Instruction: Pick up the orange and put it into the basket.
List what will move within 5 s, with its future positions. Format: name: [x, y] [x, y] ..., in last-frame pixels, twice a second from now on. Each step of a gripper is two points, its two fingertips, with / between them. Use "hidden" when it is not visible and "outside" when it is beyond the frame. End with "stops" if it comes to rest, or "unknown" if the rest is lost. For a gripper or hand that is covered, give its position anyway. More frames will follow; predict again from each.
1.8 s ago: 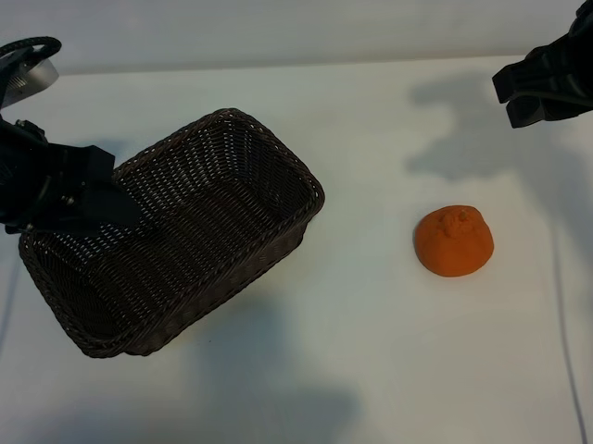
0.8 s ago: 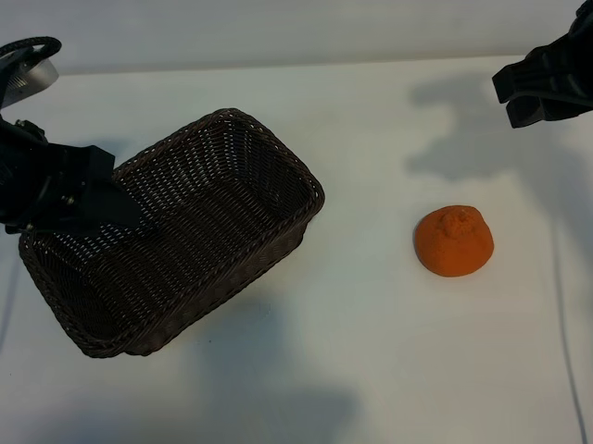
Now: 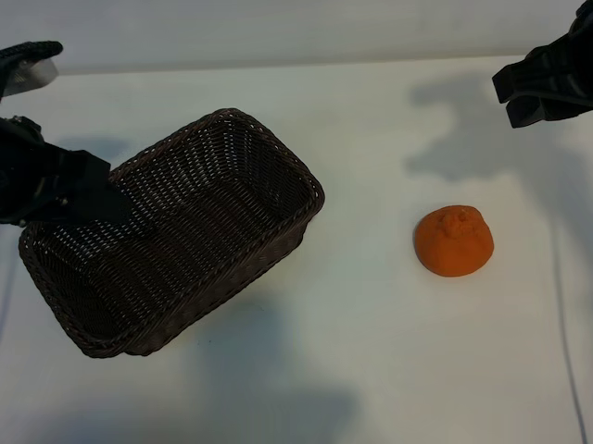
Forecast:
dark wicker basket: [172, 233] [172, 233] [172, 233] [172, 233] [172, 233] [172, 233] [175, 231] [181, 229] [184, 228] [192, 228] [197, 232]
robot's left gripper: [87, 216]/[126, 214] outside/[18, 229] outside/[23, 231] outside/[38, 250] outside/[37, 246] outside/[33, 245] [26, 269]/[68, 248] [41, 274]/[82, 253] [69, 295]/[106, 274] [86, 285]/[99, 278] [80, 280]/[92, 273]

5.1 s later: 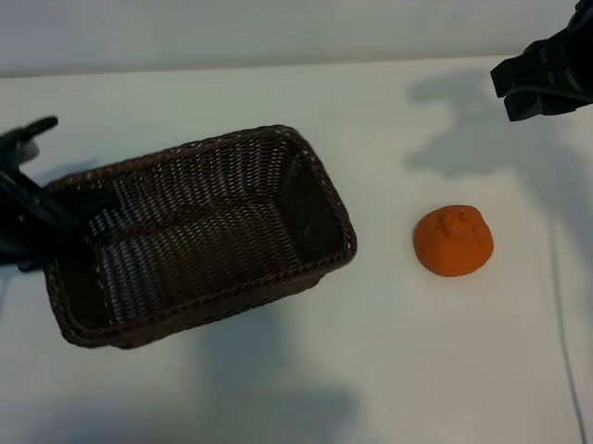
dark wicker basket: [196, 235] [216, 196] [223, 186] [233, 175] [266, 143] [272, 138] [281, 157] [283, 179] [279, 188] [278, 193] [291, 179]
robot's left gripper: [75, 268]/[88, 262] [99, 204]/[112, 200] [100, 197]/[112, 194] [107, 193]/[119, 189] [153, 161]/[164, 157] [169, 141]/[180, 137] [172, 164]/[183, 160] [191, 183]/[201, 180] [177, 184]/[188, 182] [183, 188]/[193, 187] [194, 183]/[204, 180]

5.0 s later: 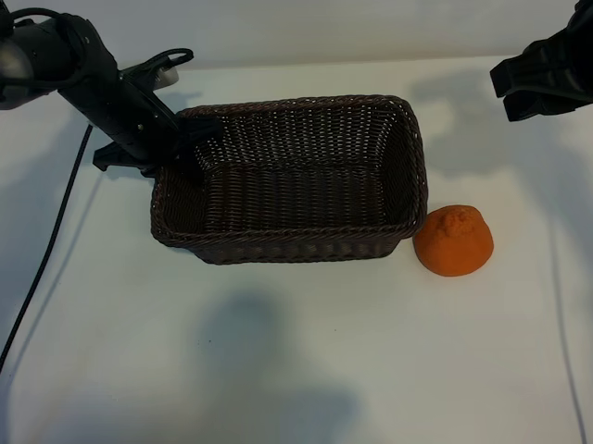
robot's left gripper: [194, 183]/[204, 180] [197, 180]/[207, 178] [197, 173]/[207, 171] [195, 172]/[216, 167] [191, 174]/[215, 168] [190, 181]/[214, 175] [184, 186]/[209, 180] [184, 178]/[209, 171] [164, 143]/[190, 137] [137, 93]/[165, 87] [131, 123]/[159, 119]

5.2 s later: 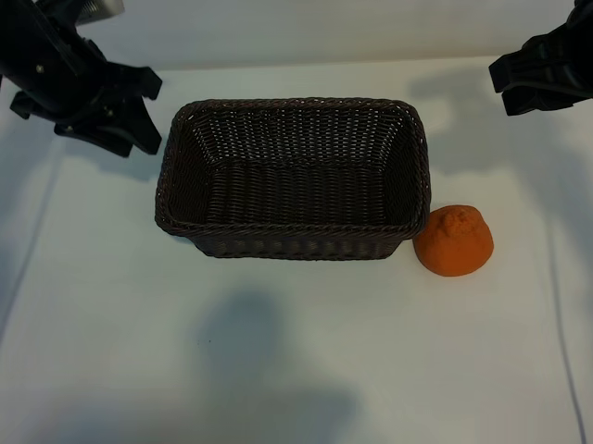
robot's left gripper: [130, 146]/[158, 144] [124, 137]/[152, 136] [117, 126]/[145, 125] stops
robot's right gripper: [511, 104]/[551, 97] [511, 104]/[551, 97] [511, 101]/[550, 94] [509, 107]/[548, 97] [512, 137]/[548, 124] [501, 168]/[535, 157] [488, 190]/[523, 181] [464, 209]/[499, 203] [454, 224]/[488, 219] [445, 229]/[478, 226] [460, 238]/[466, 238]

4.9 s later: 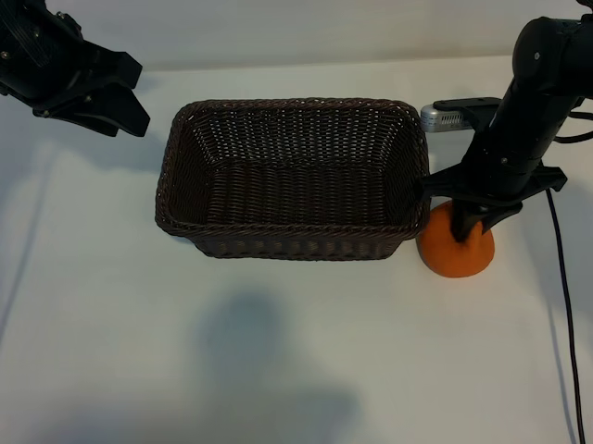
orange: [455, 240] [459, 239] [479, 205] [467, 186] [455, 166] [441, 148] [402, 149] [363, 150] [330, 154] [317, 166] [312, 170]
robot's right gripper: [456, 237]/[468, 236] [465, 242]/[471, 241] [491, 196]/[498, 195] [496, 159]/[503, 157] [495, 157]/[502, 155] [448, 137]/[455, 135] [371, 155]/[377, 153] [346, 137]/[353, 134] [333, 142]/[340, 140] [316, 153]/[322, 151] [306, 155]/[312, 153]

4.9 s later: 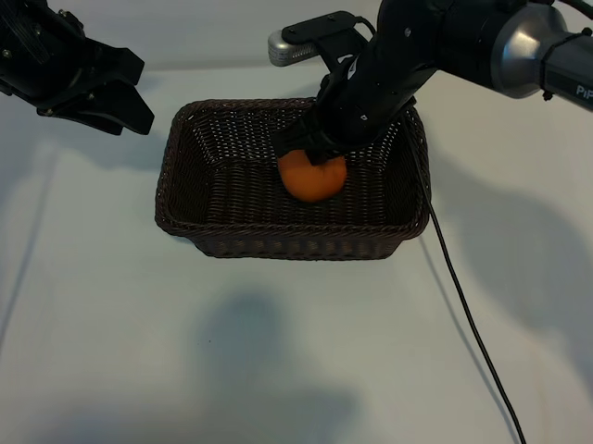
orange: [312, 169] [308, 173] [313, 182] [319, 190] stops
robot's right gripper: [310, 158]/[315, 156] [307, 167]/[312, 165] [310, 176]/[316, 173] [296, 185]/[330, 166] [300, 176]/[334, 158] [337, 162]/[373, 137] [364, 165]/[400, 138] [411, 174]/[446, 145] [514, 103]/[556, 82] [531, 104]/[574, 87] [520, 131]/[562, 116]

